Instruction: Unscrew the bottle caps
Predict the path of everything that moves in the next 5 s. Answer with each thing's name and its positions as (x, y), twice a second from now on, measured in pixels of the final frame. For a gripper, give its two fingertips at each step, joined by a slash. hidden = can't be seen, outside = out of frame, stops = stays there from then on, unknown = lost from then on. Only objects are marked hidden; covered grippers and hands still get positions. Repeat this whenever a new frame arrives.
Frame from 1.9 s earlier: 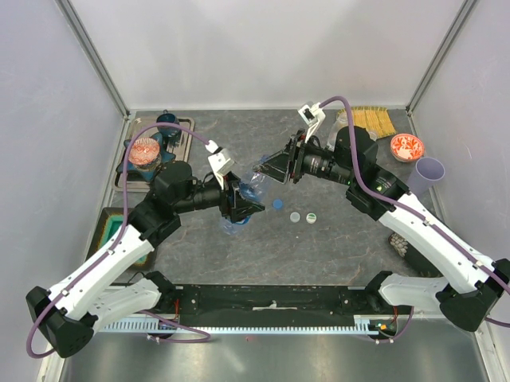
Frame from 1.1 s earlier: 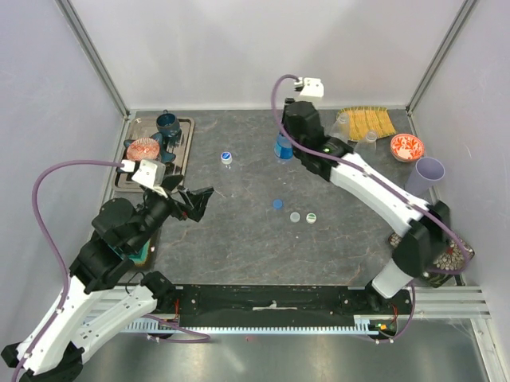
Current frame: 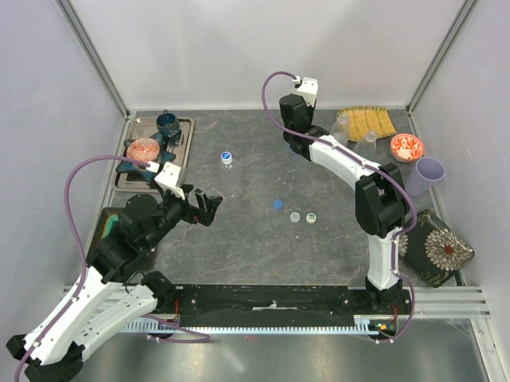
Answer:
clear unlabelled plastic bottle: (228, 177) (228, 177) (228, 177) (228, 177) (228, 177) (228, 177) (228, 177) (228, 177) (234, 178) (254, 181) (256, 197)
white and blue bottle cap: (226, 158) (226, 158) (226, 158) (226, 158) (226, 158) (226, 158) (226, 158) hidden hidden hidden (272, 167)
robot's left gripper: (195, 186)/(221, 196) (197, 186)/(223, 196) (199, 186)/(225, 196) (200, 186)/(226, 197) (200, 186)/(226, 197) (197, 186)/(223, 197) (173, 190)/(201, 197) (172, 193)/(199, 200) (172, 193)/(200, 200) (185, 180)/(213, 188) (235, 150)/(250, 170)
robot's right gripper: (299, 113)/(307, 114) (296, 120)/(311, 122) (298, 120)/(313, 121) (297, 120)/(314, 122) (295, 121)/(313, 123) (287, 129)/(307, 130) (238, 152)/(261, 146) (216, 163)/(238, 154) (225, 158)/(232, 156) (257, 158)/(264, 155) (269, 172)/(275, 169)

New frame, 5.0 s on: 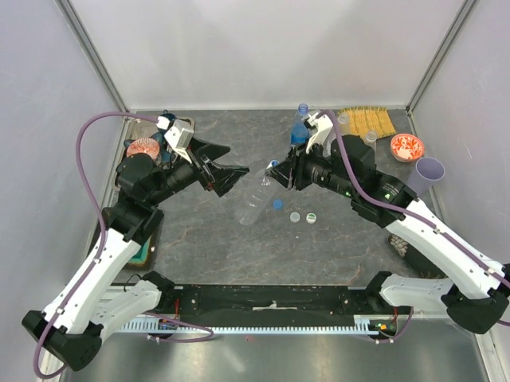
clear unlabelled plastic bottle: (257, 197) (245, 204) (242, 202) (242, 200) (250, 188) (249, 183) (248, 181) (248, 182) (248, 182) (245, 196) (245, 217)
white and blue bottle cap: (273, 166) (269, 169) (268, 167) (268, 165) (271, 157) (268, 152) (266, 150) (265, 151) (265, 151) (266, 164) (273, 189)
robot's left gripper: (231, 149)/(248, 167) (256, 176)/(256, 202) (263, 189)/(261, 211) (264, 192)/(263, 209) (261, 177)/(271, 194) (256, 169)/(271, 184) (254, 167)/(269, 181) (253, 168)/(269, 182) (253, 168)/(268, 183) (260, 181)/(270, 198) (269, 213)/(260, 230)
robot's right gripper: (269, 171)/(275, 167) (266, 175)/(270, 171) (263, 171)/(268, 166) (263, 172)/(270, 166) (274, 141)/(291, 138) (263, 140)/(278, 140) (263, 142)/(272, 142) (262, 143)/(272, 143) (263, 145)/(269, 145) (260, 158)/(265, 155) (268, 191)/(268, 184)

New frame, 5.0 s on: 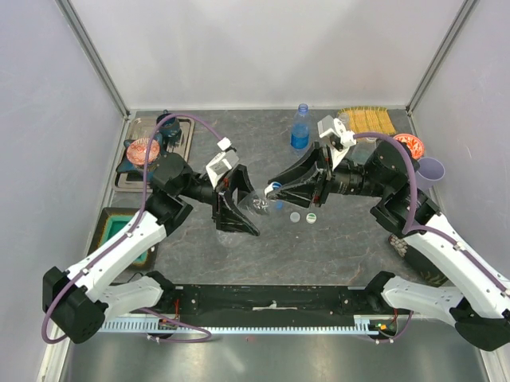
clear unlabelled plastic bottle: (245, 217) (247, 214) (247, 205) (247, 195) (247, 186) (247, 181) (248, 183) (250, 192) (250, 216) (249, 222) (252, 217)
white and blue bottle cap: (273, 189) (275, 185) (274, 175) (270, 165) (267, 155) (265, 150) (266, 152) (270, 163) (279, 191) (282, 199) (283, 190)
robot's left gripper: (269, 213)/(260, 230) (269, 217)/(259, 232) (269, 191)/(270, 209) (258, 172)/(272, 188) (253, 167)/(268, 183) (254, 168)/(269, 183) (254, 169)/(269, 184) (262, 178)/(274, 196) (276, 213)/(267, 231) (273, 224)/(260, 238) (274, 214)/(265, 230)
robot's right gripper: (268, 192)/(268, 184) (269, 202)/(270, 184) (279, 147)/(296, 129) (268, 139)/(287, 137) (260, 146)/(278, 145) (260, 147)/(275, 146) (264, 147)/(270, 146) (266, 158)/(272, 155) (272, 194)/(273, 185) (275, 207)/(274, 196) (276, 208)/(278, 178)

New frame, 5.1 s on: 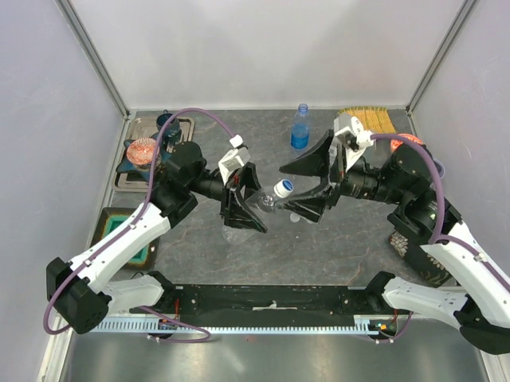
clear unlabelled plastic bottle: (253, 216) (260, 199) (254, 187) (253, 185) (251, 186) (253, 204) (251, 216) (250, 217) (252, 214) (255, 209) (261, 180)
white and blue bottle cap: (284, 189) (288, 170) (277, 156) (273, 153) (273, 155) (279, 172) (280, 189) (280, 190) (283, 186) (284, 179) (282, 150)
robot's left gripper: (275, 212)/(267, 228) (280, 190)/(286, 209) (259, 170)/(274, 186) (258, 170)/(273, 185) (258, 171)/(273, 187) (275, 192)/(273, 212) (275, 218)/(261, 234) (273, 217)/(260, 233) (276, 211)/(267, 227) (277, 202)/(272, 218) (271, 169)/(282, 186)
robot's right gripper: (276, 198)/(280, 168) (270, 143)/(292, 137) (271, 141)/(290, 139) (269, 146)/(282, 145) (270, 149)/(276, 148) (270, 169)/(272, 162) (273, 200)/(272, 190) (272, 199)/(271, 186) (271, 198)/(273, 173) (274, 159)/(291, 141) (279, 131)/(301, 128)

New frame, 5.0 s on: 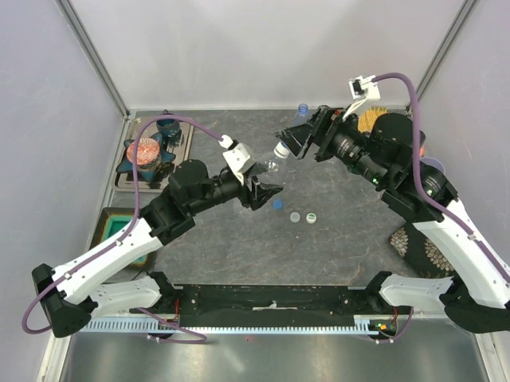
clear unlabelled plastic bottle: (261, 180) (255, 177) (255, 177) (256, 179) (256, 179) (256, 179) (254, 186) (250, 203) (250, 211) (252, 203) (236, 202)
white and blue bottle cap: (282, 150) (276, 145) (274, 146) (276, 148) (276, 148) (276, 148) (277, 155) (277, 172) (284, 192) (314, 148) hidden
robot's left gripper: (271, 169)/(282, 186) (262, 162)/(278, 177) (263, 163)/(278, 179) (263, 165)/(278, 180) (263, 165)/(278, 181) (263, 165)/(278, 181) (263, 168)/(277, 184) (276, 200)/(268, 219) (274, 216)/(259, 233) (274, 202)/(266, 216) (231, 184)/(241, 198)
robot's right gripper: (279, 130)/(301, 128) (271, 136)/(290, 135) (270, 141)/(284, 140) (274, 144)/(281, 144) (272, 143)/(286, 143) (275, 142)/(286, 141) (277, 145)/(279, 144) (275, 175)/(277, 169) (279, 200)/(278, 192) (311, 140)/(316, 136) (291, 208)/(296, 206)

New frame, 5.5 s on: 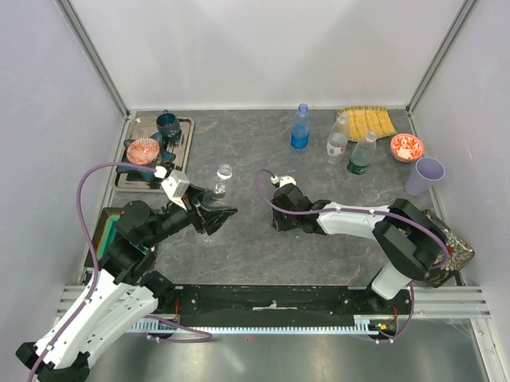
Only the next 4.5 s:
clear unlabelled plastic bottle: (215, 204) (216, 204) (218, 205) (239, 207) (241, 207) (241, 204) (245, 198) (256, 181) (272, 157) hidden
robot's left gripper: (226, 193)/(237, 206) (226, 193)/(236, 207) (229, 194)/(240, 207) (259, 201)/(263, 216) (261, 198)/(265, 214) (259, 191)/(265, 206) (253, 184)/(266, 205) (220, 180)/(242, 192) (197, 198)/(222, 202) (196, 200)/(221, 205)
robot's right gripper: (277, 223)/(282, 222) (270, 229)/(284, 224) (273, 164)/(297, 161) (254, 163)/(275, 153) (251, 176)/(264, 168) (258, 171)/(262, 169) (258, 173)/(264, 170) (267, 149)/(274, 147) (276, 132)/(283, 132) (269, 131)/(276, 131)

